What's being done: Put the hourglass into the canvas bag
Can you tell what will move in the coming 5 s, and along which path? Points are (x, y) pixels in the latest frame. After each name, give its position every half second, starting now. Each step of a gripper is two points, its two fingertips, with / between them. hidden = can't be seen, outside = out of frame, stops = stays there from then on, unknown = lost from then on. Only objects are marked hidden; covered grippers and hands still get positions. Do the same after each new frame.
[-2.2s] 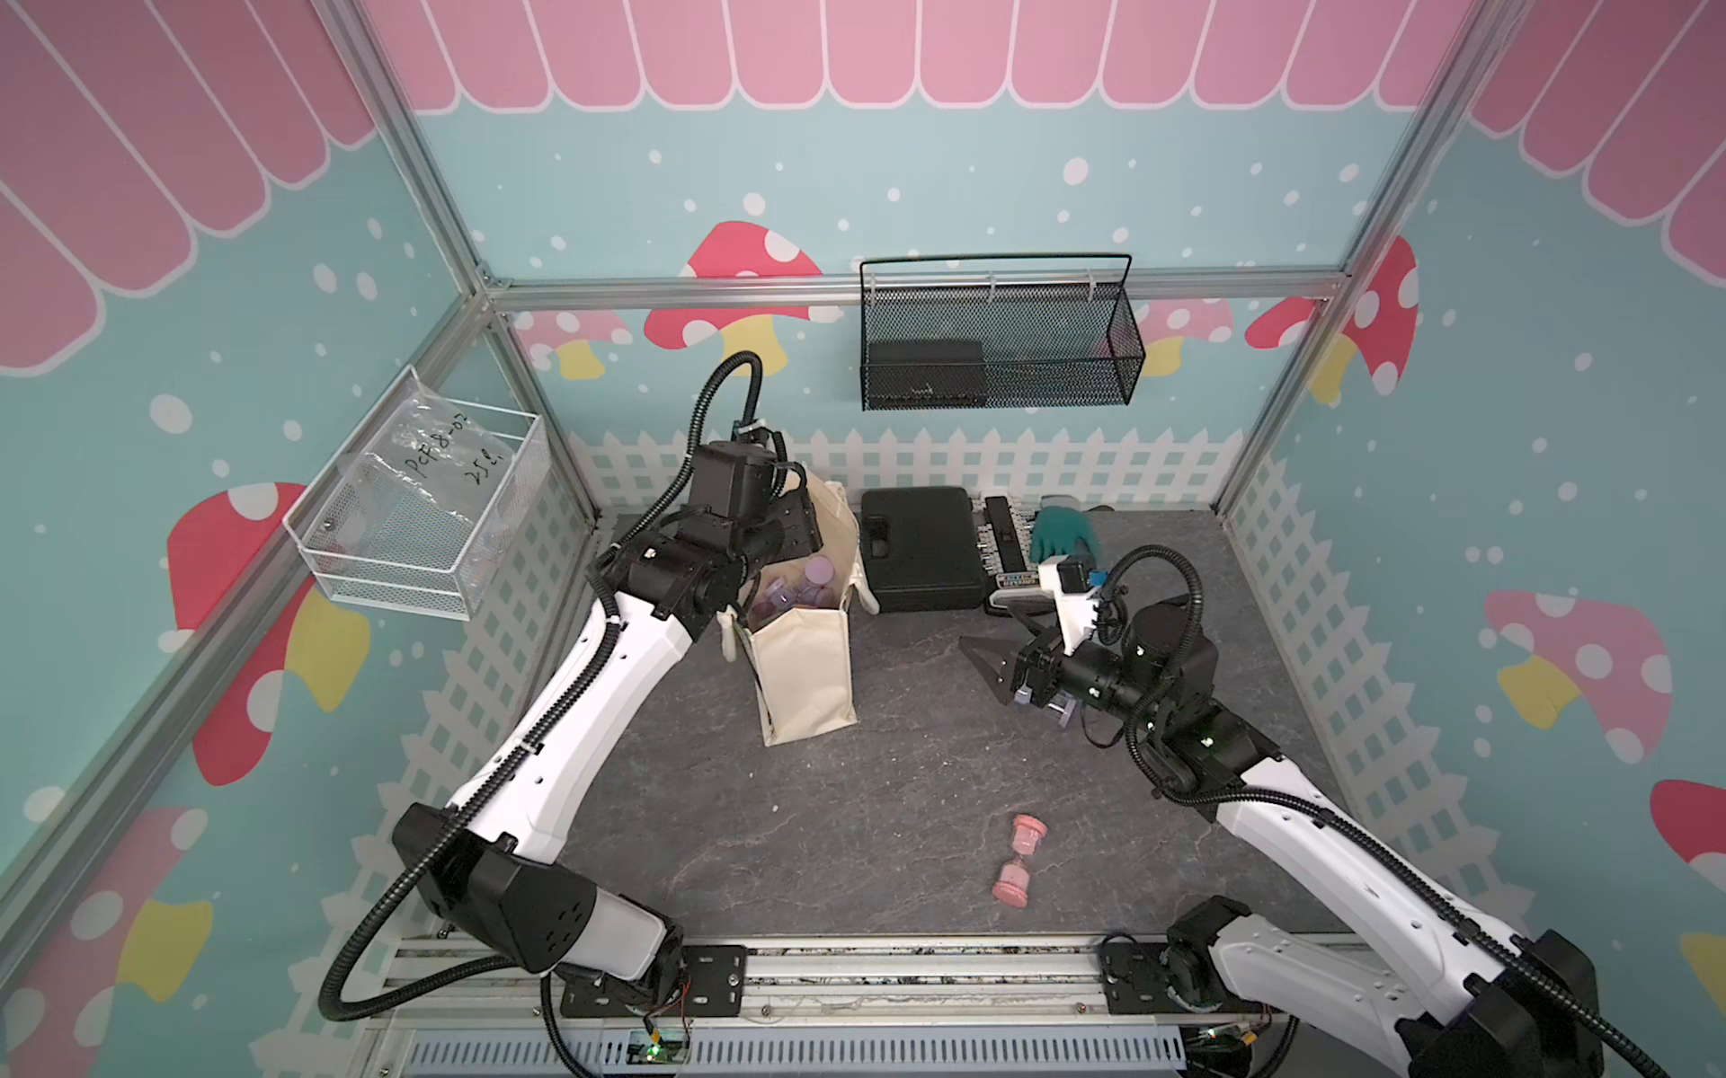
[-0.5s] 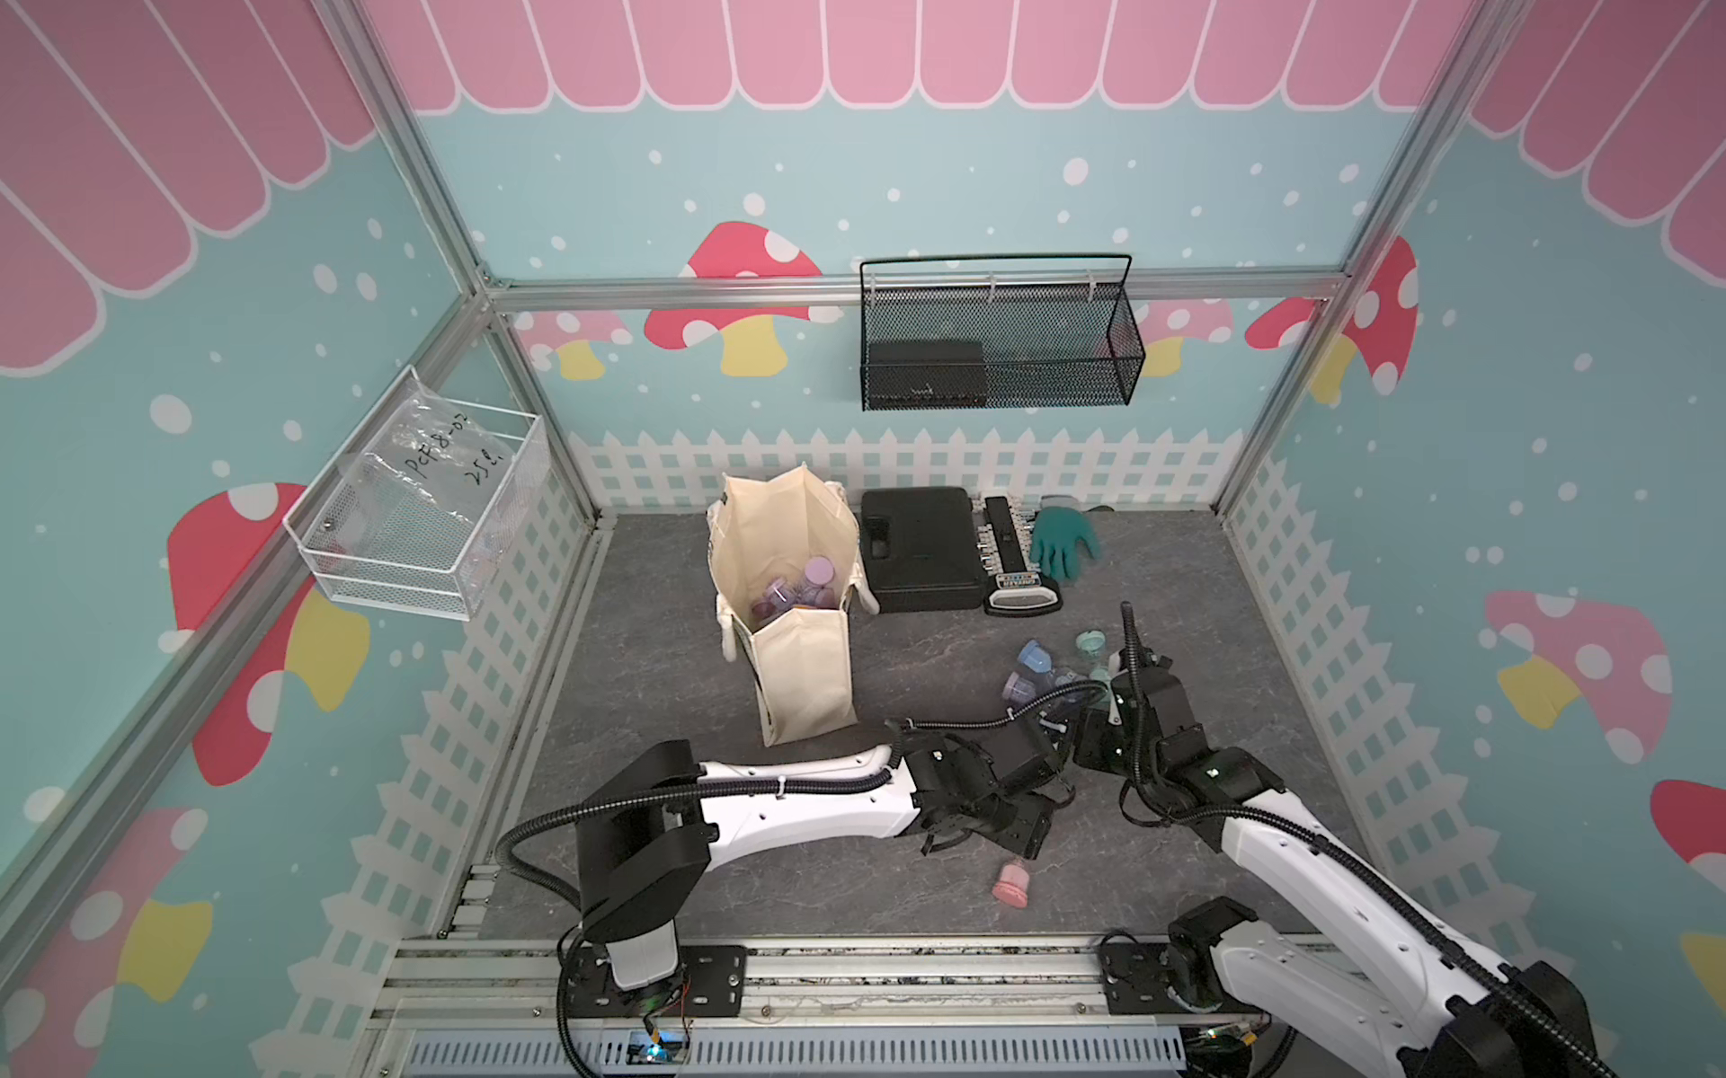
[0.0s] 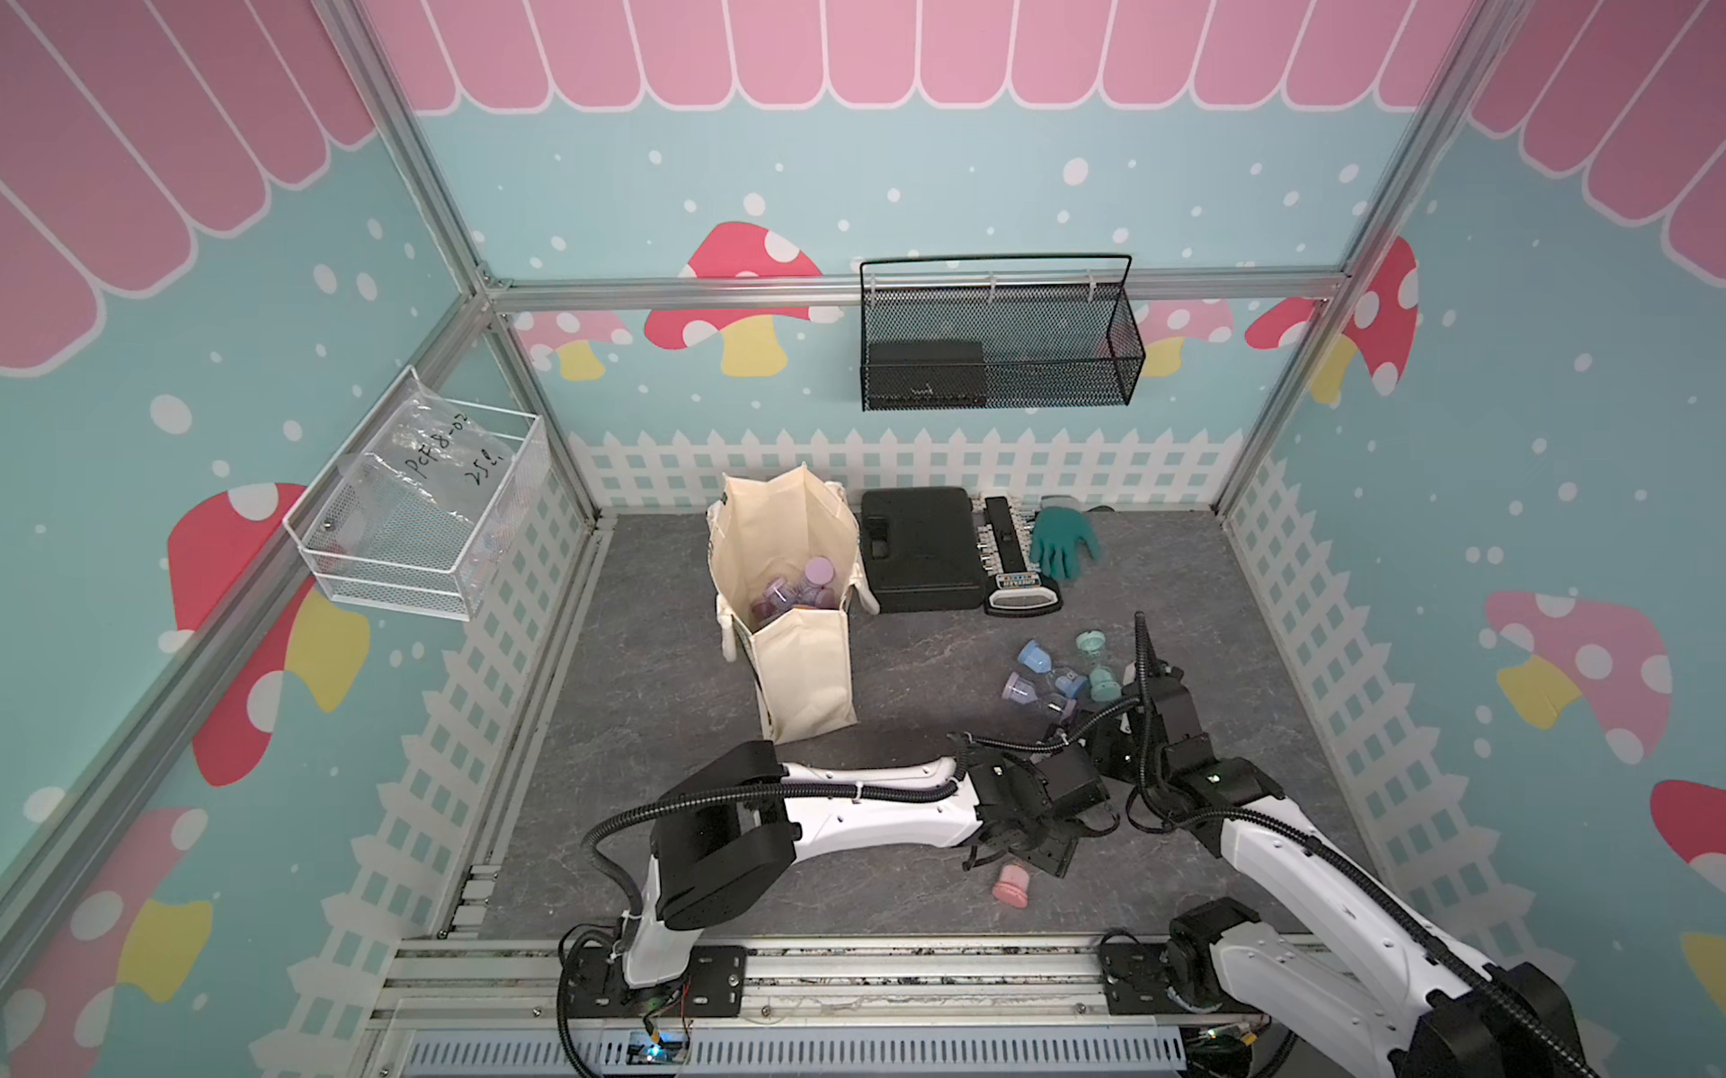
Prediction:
pink hourglass: (1019, 860) (1019, 862) (1019, 862) (1018, 860) (1004, 842) (971, 805) (938, 768) (898, 660) (785, 569) stops
robot's left gripper: (1018, 821)/(1064, 846) (1018, 827)/(1059, 849) (1020, 828)/(1057, 848) (1023, 830)/(1051, 845) (1001, 813)/(1027, 826) (980, 792)/(1006, 803) (940, 735)/(967, 746) (896, 620)/(925, 629) (758, 500)/(790, 496) (756, 519)/(783, 513) (761, 555)/(790, 550)
robot's right gripper: (1061, 726)/(1127, 746) (1069, 735)/(1134, 758) (1073, 737)/(1138, 760) (1074, 740)/(1139, 764) (1060, 724)/(1123, 743) (1053, 701)/(1116, 715) (1031, 668)/(1089, 675) (982, 633)/(1032, 618) (931, 624)/(974, 594) stops

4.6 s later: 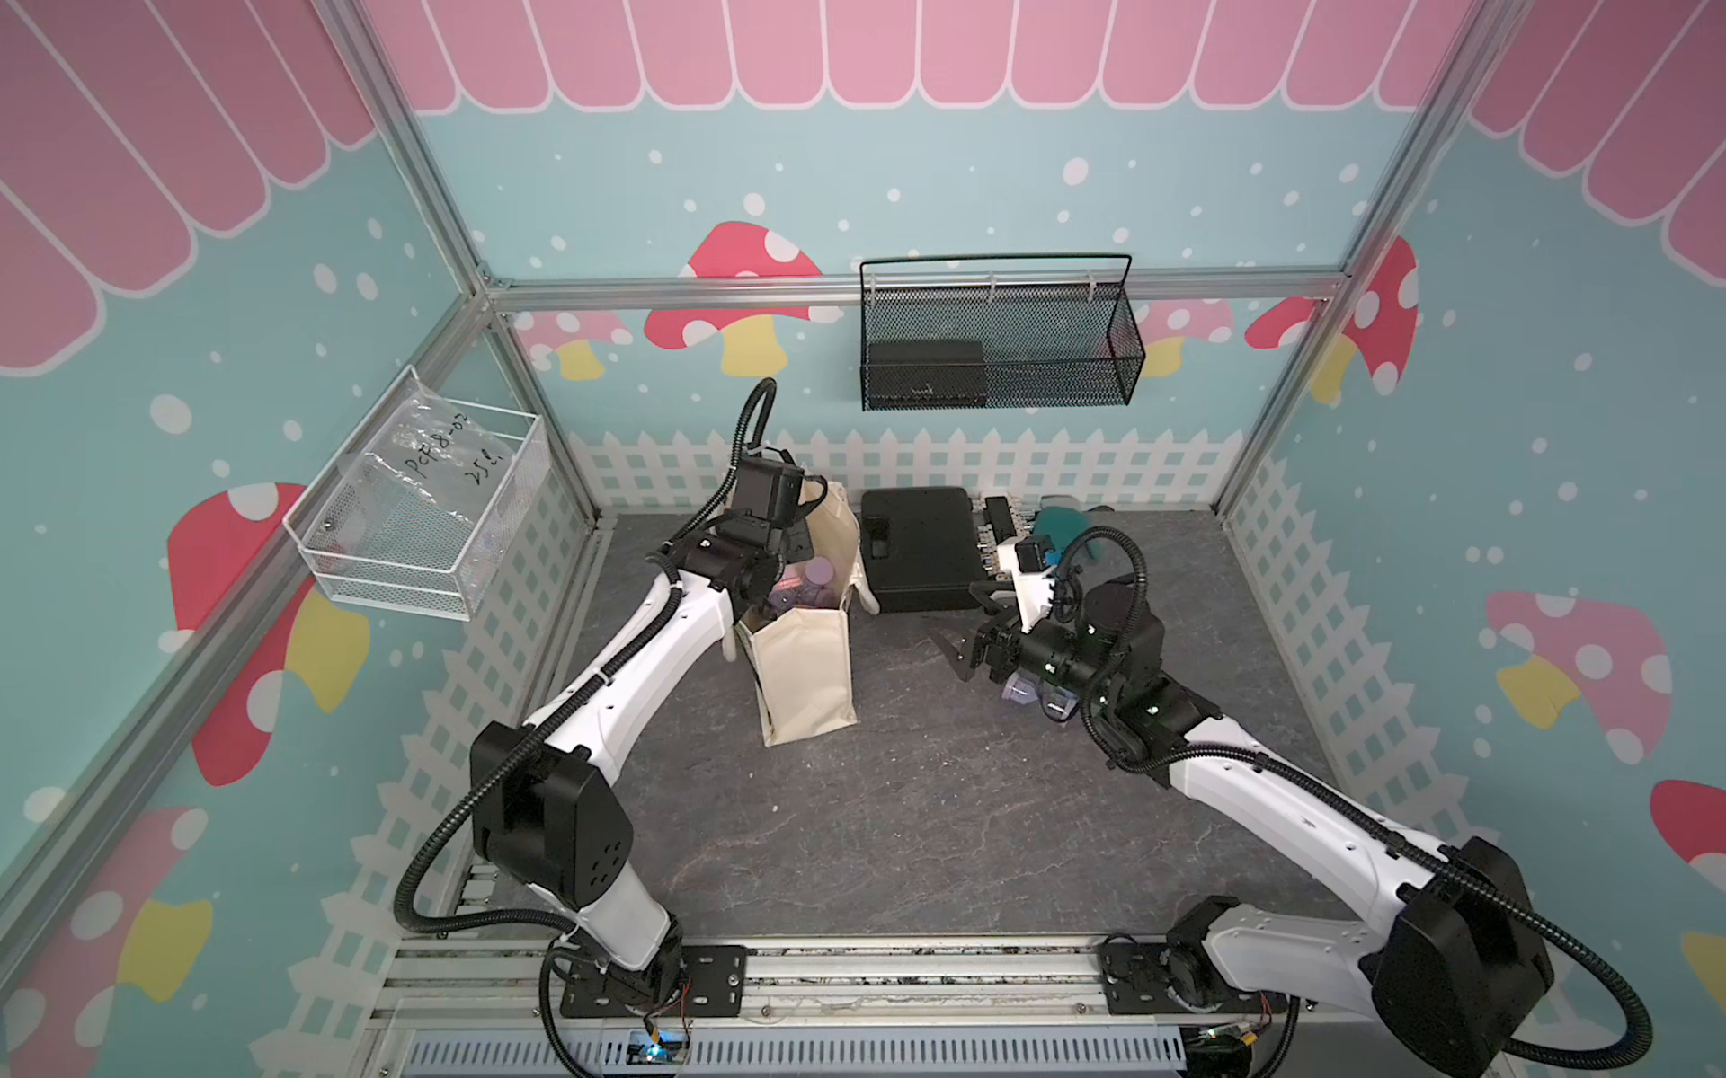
purple hourglass: (1038, 698) (1038, 698) (1038, 698) (1038, 698) (1038, 698) (1038, 698) (1038, 698) (1028, 706) (1021, 714) (1013, 723) (1011, 728)
robot's left gripper: (758, 527)/(785, 522) (760, 556)/(791, 550) (758, 558)/(798, 550) (749, 530)/(798, 518) (809, 560)/(864, 555) (859, 599)/(916, 601) (888, 619)/(946, 623) stops
robot's right gripper: (924, 619)/(970, 588) (927, 613)/(976, 584) (933, 610)/(984, 583) (953, 609)/(1013, 594) (972, 626)/(1031, 618) (975, 645)/(1032, 640) (991, 669)/(1049, 668) (993, 708)/(1049, 708) (992, 732)/(1042, 730) (996, 745)/(1038, 742) (1002, 752)/(1029, 749)

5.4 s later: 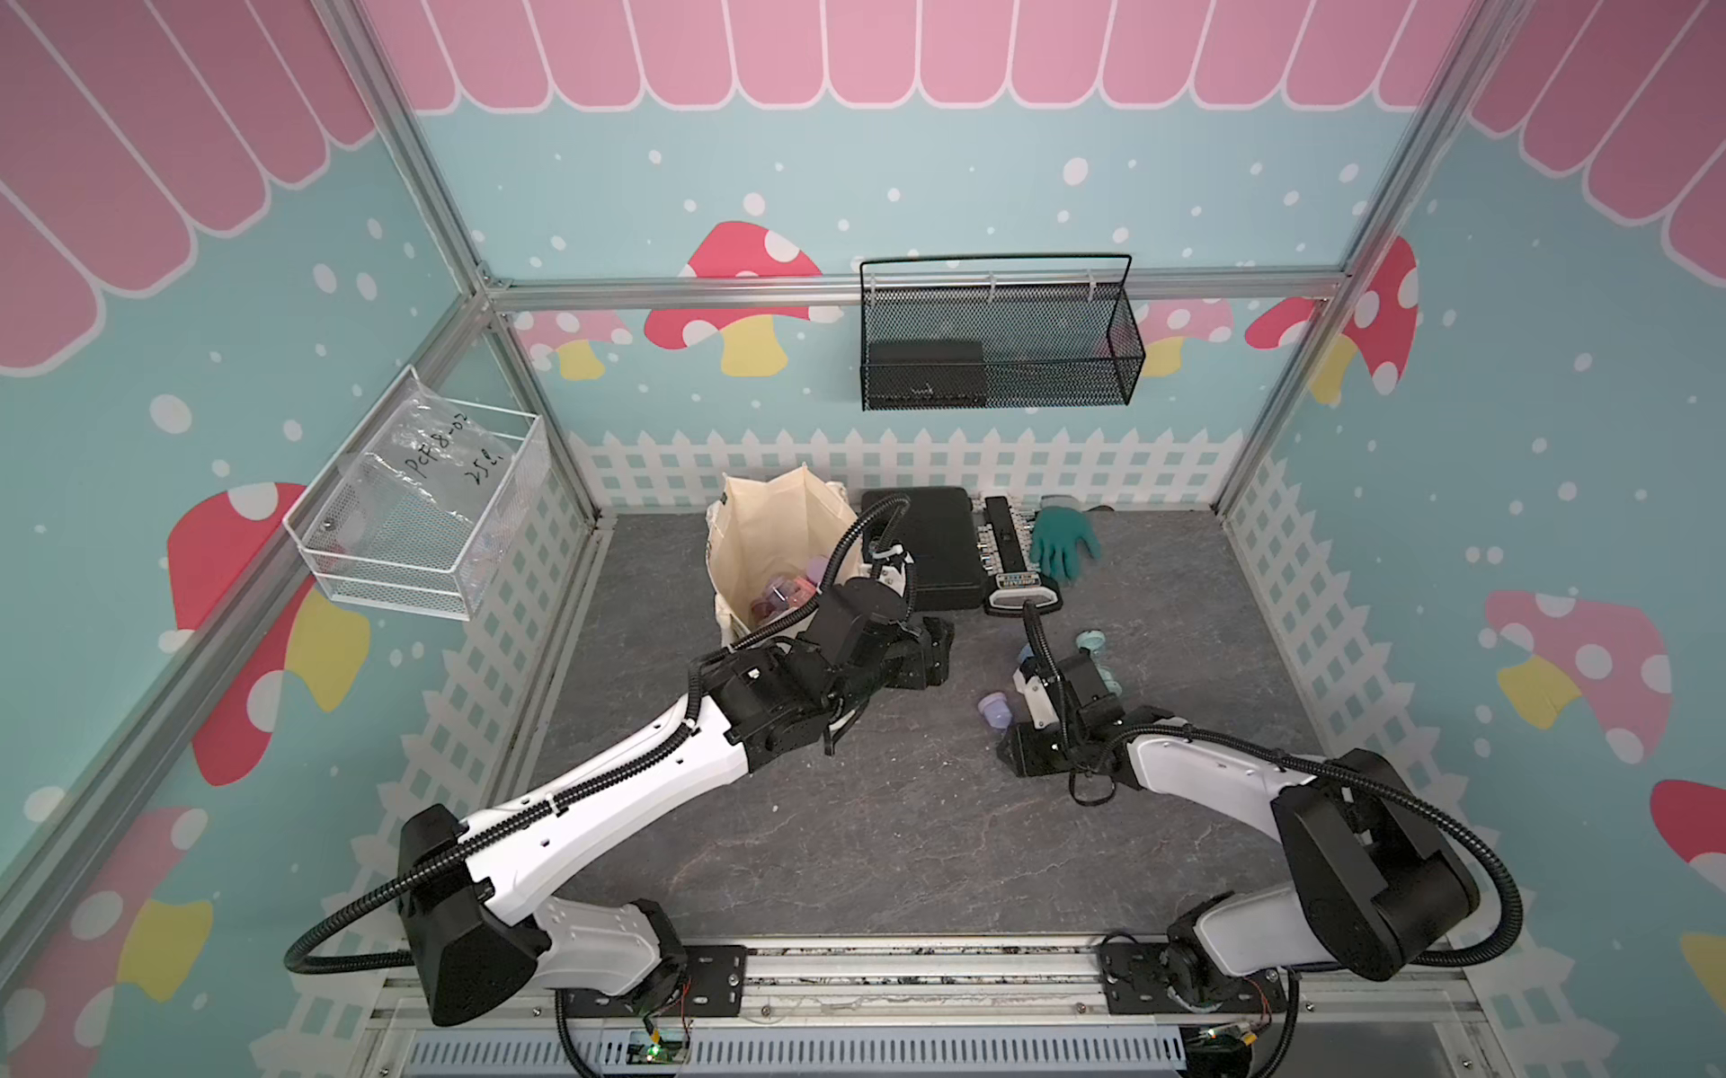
purple hourglass: (1009, 730) (980, 686) (926, 614) (871, 542) (801, 523) (779, 539) (782, 563) (785, 561) (785, 561) (777, 585) hidden
robot's left gripper: (894, 625)/(951, 629) (876, 614)/(936, 619) (803, 581)/(870, 581) (739, 572)/(810, 564) (719, 593)/(786, 580) (700, 608)/(765, 590) (697, 610)/(761, 589) (696, 610)/(760, 589) (697, 610)/(761, 589) (698, 603)/(762, 582) (705, 591)/(769, 570)
robot's right gripper: (1000, 753)/(1027, 749) (991, 709)/(1017, 705) (945, 611)/(971, 603) (868, 568)/(894, 555) (803, 546)/(827, 530) (779, 556)/(802, 538) (786, 583)/(808, 562) (791, 579)/(813, 558) (789, 579)/(812, 557) (782, 582)/(809, 554) (769, 577)/(804, 539)

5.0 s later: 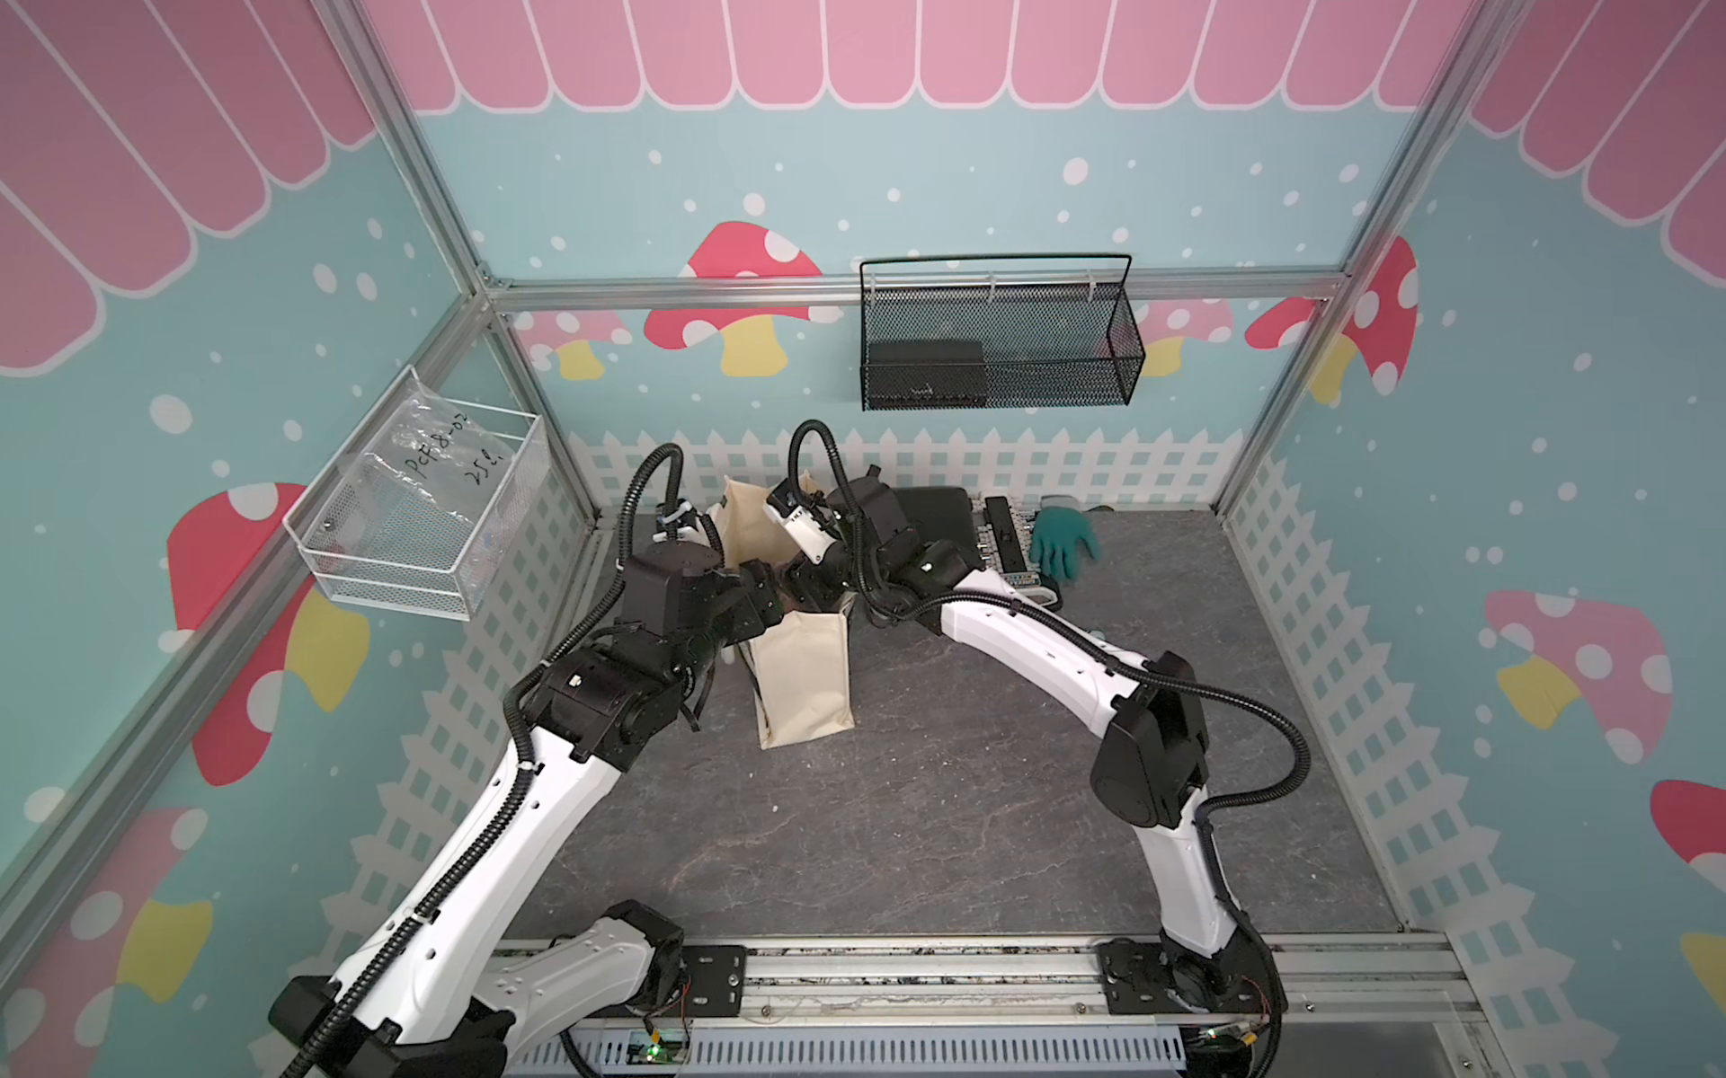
blue hourglass: hidden (1052, 671) (1052, 671) (1052, 671) (1052, 671) hidden (1033, 698) (1026, 700) (1016, 699) stops
robot's left gripper: (705, 591)/(769, 570) (722, 591)/(786, 573) (771, 598)/(836, 588) (823, 602)/(887, 598) (857, 613)/(921, 612) stops
robot's right gripper: (769, 577)/(804, 539) (785, 538)/(836, 495) (906, 548)/(968, 524) (1013, 600)/(1073, 595) (1024, 639)/(1080, 640) (1014, 668)/(1067, 669) (993, 687)/(1042, 684) (993, 692)/(1041, 686) (988, 715)/(1032, 706) stops

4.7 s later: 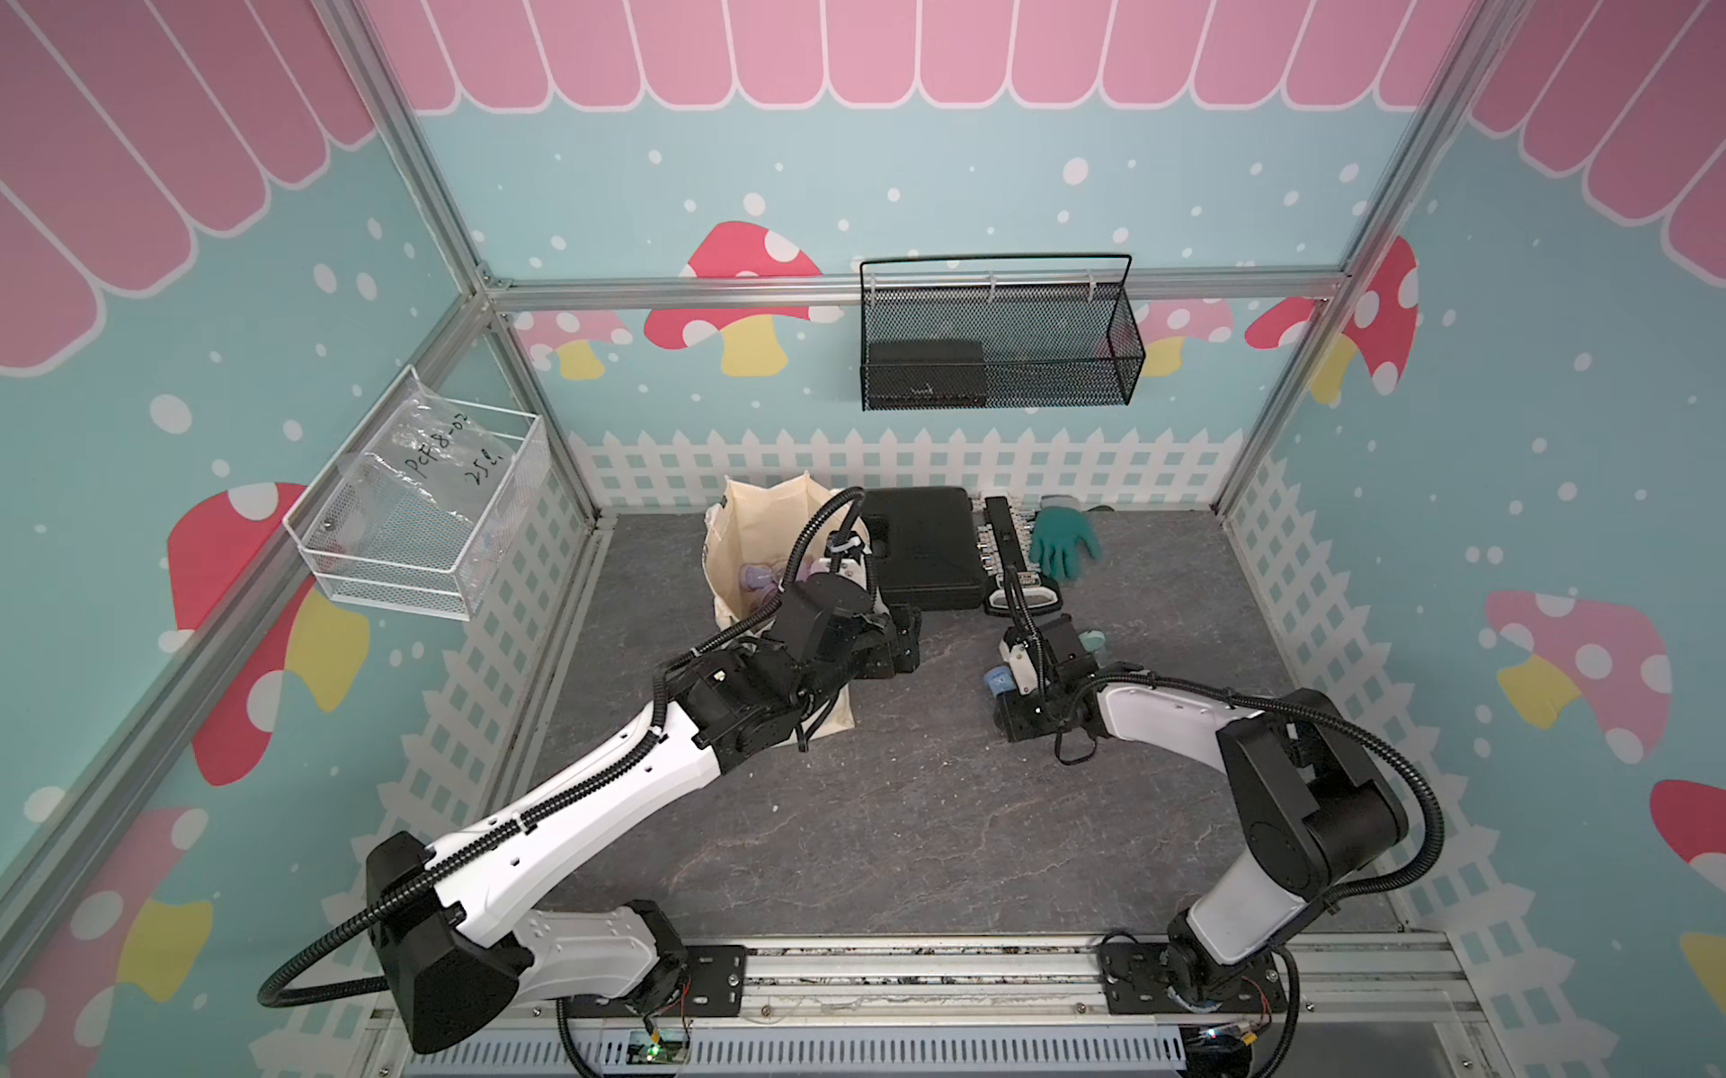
blue hourglass: (1011, 698) (1009, 698) (1002, 695) (988, 669) (941, 592) (860, 523) (800, 533) (796, 558) (795, 566) (793, 566) hidden
robot's left gripper: (853, 617)/(918, 616) (853, 617)/(918, 616) (851, 613)/(917, 612) (829, 605)/(897, 603) (777, 588)/(847, 581) (740, 584)/(812, 572) (721, 595)/(791, 580) stops
robot's right gripper: (996, 721)/(1024, 714) (994, 715)/(1016, 710) (988, 713)/(1010, 708) (979, 692)/(1001, 686) (928, 602)/(951, 593) (846, 539)/(869, 526) (784, 551)/(804, 536) (790, 574)/(810, 558) stops

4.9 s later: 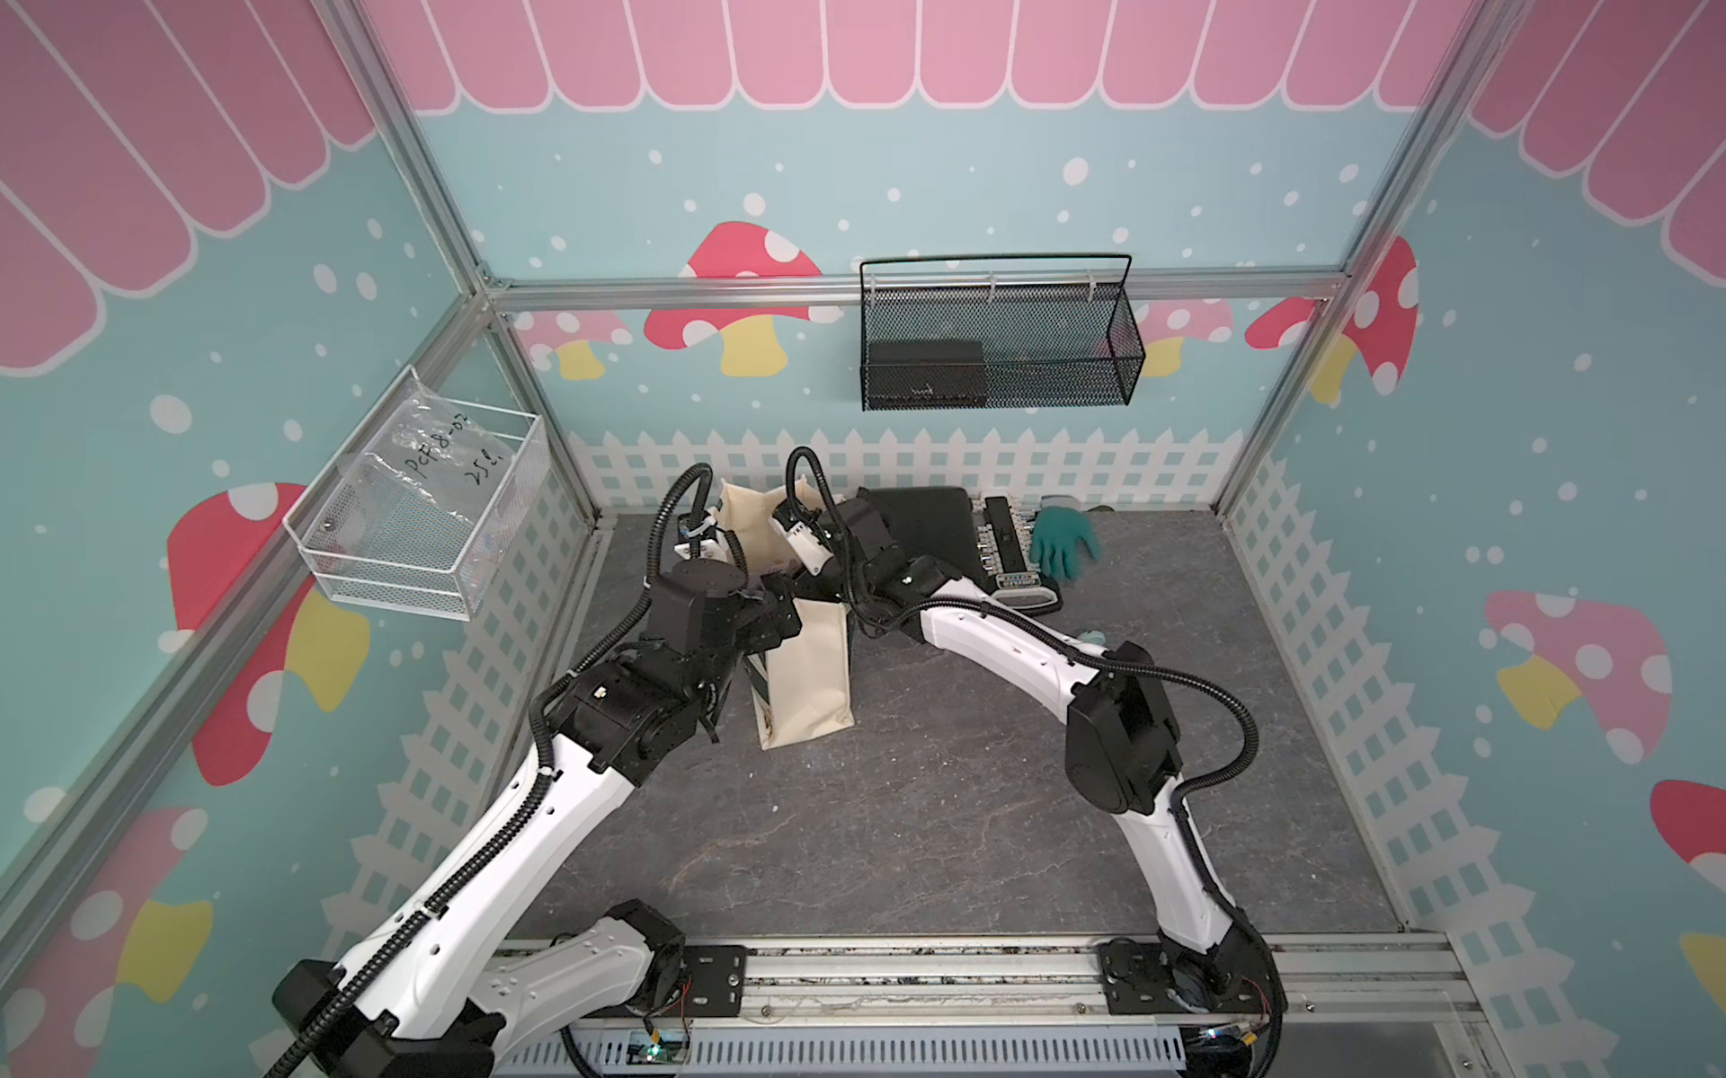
teal hourglass: (1098, 666) hidden hidden (1098, 666) (1098, 666) (1095, 666) (1082, 668) (1079, 668) (1064, 653) (1032, 611) (966, 566)
robot's left gripper: (715, 597)/(784, 579) (718, 588)/(788, 570) (735, 586)/(806, 569) (809, 606)/(878, 598) (867, 630)/(936, 632) (901, 644)/(968, 651) (905, 648)/(973, 655) (906, 647)/(973, 654) (905, 640)/(973, 646) (882, 621)/(954, 628) (813, 602)/(889, 602)
robot's right gripper: (783, 579)/(806, 559) (776, 573)/(807, 545) (814, 535)/(866, 501) (975, 577)/(1035, 567) (1050, 642)/(1115, 647) (1062, 669)/(1122, 679) (1059, 685)/(1104, 692) (1063, 683)/(1093, 688) (1051, 670)/(1078, 675) (1027, 635)/(1052, 636) (941, 578)/(967, 569)

